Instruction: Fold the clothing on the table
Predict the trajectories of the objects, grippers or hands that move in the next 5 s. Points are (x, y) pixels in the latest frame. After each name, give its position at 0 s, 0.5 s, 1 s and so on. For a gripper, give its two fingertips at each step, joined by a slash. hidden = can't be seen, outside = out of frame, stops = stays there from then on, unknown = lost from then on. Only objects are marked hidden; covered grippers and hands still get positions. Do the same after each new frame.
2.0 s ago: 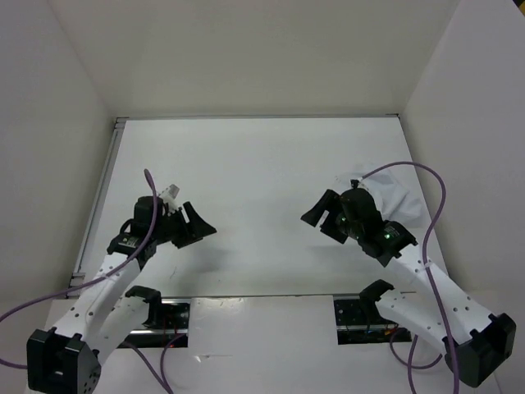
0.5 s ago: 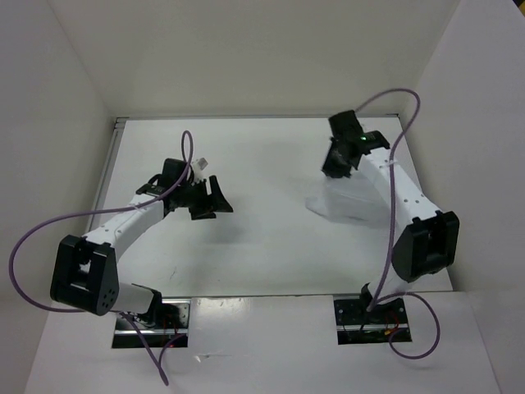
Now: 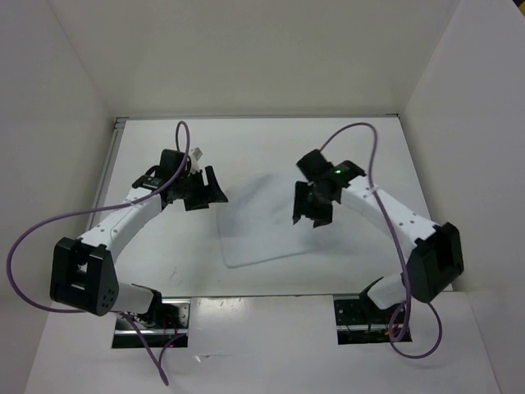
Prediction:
white cloth garment: (275, 219) (275, 219) (274, 221) (269, 233) (269, 233) (269, 233) (269, 233) (272, 208) (282, 133) (273, 209) (274, 217)
robot's left gripper: (210, 205)/(227, 200) (263, 168)/(263, 168) (260, 193)/(260, 193) (232, 220)/(242, 218) (215, 178)/(228, 177) (223, 184)/(231, 184) (233, 183)/(234, 183) (236, 175)/(236, 175) (223, 102)/(223, 102) (227, 224)/(227, 224) (238, 169)/(238, 169)
robot's right gripper: (295, 223)/(313, 226) (329, 235)/(329, 235) (321, 235)/(321, 235) (310, 179)/(320, 185) (318, 179)/(329, 185) (315, 186)/(326, 191) (309, 188)/(318, 193) (311, 176)/(311, 176) (334, 104)/(334, 104) (312, 223)/(312, 223) (324, 170)/(324, 170)

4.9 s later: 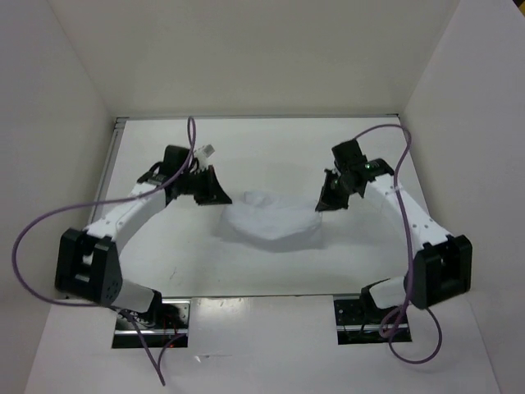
white cloth garment: (272, 221) (281, 200) (290, 180) (300, 134) (290, 155) (267, 188) (283, 131) (283, 161) (283, 200) (283, 229) (281, 227)
robot's left gripper: (231, 200)/(231, 200) (230, 83)/(230, 83) (237, 146)/(237, 146) (238, 105)/(238, 105) (234, 112)/(234, 112) (227, 138)/(227, 138) (237, 106)/(237, 106) (238, 136)/(238, 136) (234, 231)/(234, 231) (247, 199)/(247, 199) (253, 189)/(253, 189)
robot's right gripper: (318, 209)/(318, 209) (358, 89)/(358, 89) (344, 152)/(344, 152) (364, 105)/(364, 105) (351, 119)/(351, 119) (332, 154)/(332, 154) (332, 112)/(332, 112) (331, 156)/(331, 156) (321, 246)/(321, 246) (330, 236)/(330, 236) (331, 223)/(331, 223)

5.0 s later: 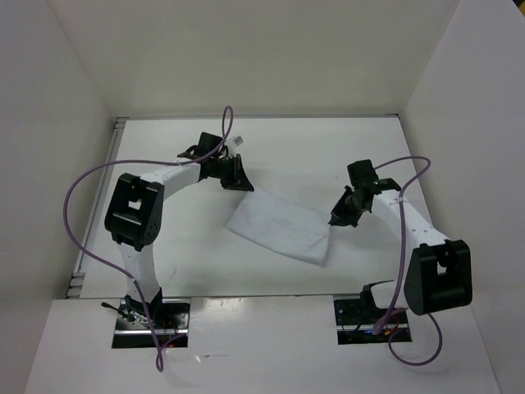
white cloth garment: (281, 227) (283, 222) (284, 221) (284, 221) (282, 221) (273, 222) (273, 219) (273, 212) (275, 209) stops
robot's left gripper: (253, 189)/(253, 189) (257, 180)/(257, 180) (245, 167)/(255, 166) (267, 213)/(267, 213) (253, 220)/(253, 220) (242, 221)/(242, 221) (241, 220)/(241, 220) (254, 221)/(254, 221) (272, 222)/(272, 222) (270, 226)/(270, 226) (281, 228)/(281, 228)
robot's right gripper: (331, 223)/(331, 223) (332, 224)/(332, 224) (328, 210)/(340, 220) (321, 236)/(332, 247) (318, 244)/(329, 255) (314, 233)/(324, 242) (307, 241)/(308, 241) (317, 209)/(317, 209) (317, 210)/(317, 210) (316, 208)/(316, 208) (305, 193)/(305, 193)

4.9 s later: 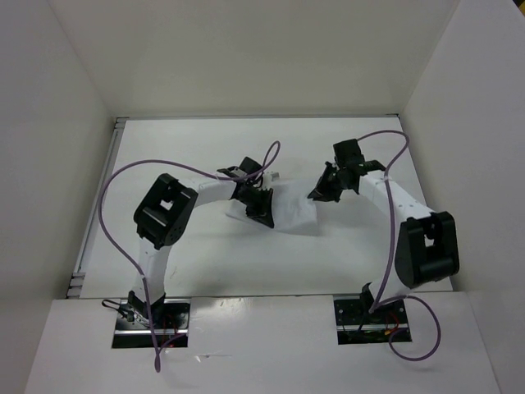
robot's left gripper: (274, 227)/(274, 227) (281, 221)/(281, 221) (234, 185)/(234, 185) (246, 203)/(246, 203) (252, 208)/(252, 208) (252, 208)/(252, 208) (252, 208)/(252, 208) (249, 208)/(249, 208) (260, 173)/(260, 173) (262, 203)/(262, 203) (261, 202)/(261, 202)
robot's right gripper: (310, 198)/(310, 198) (301, 191)/(301, 191) (300, 186)/(300, 186) (293, 182)/(293, 182) (274, 181)/(274, 181) (260, 191)/(260, 191) (254, 193)/(254, 193) (243, 192)/(253, 198) (269, 172)/(270, 172) (263, 204)/(263, 204) (254, 224)/(254, 224)

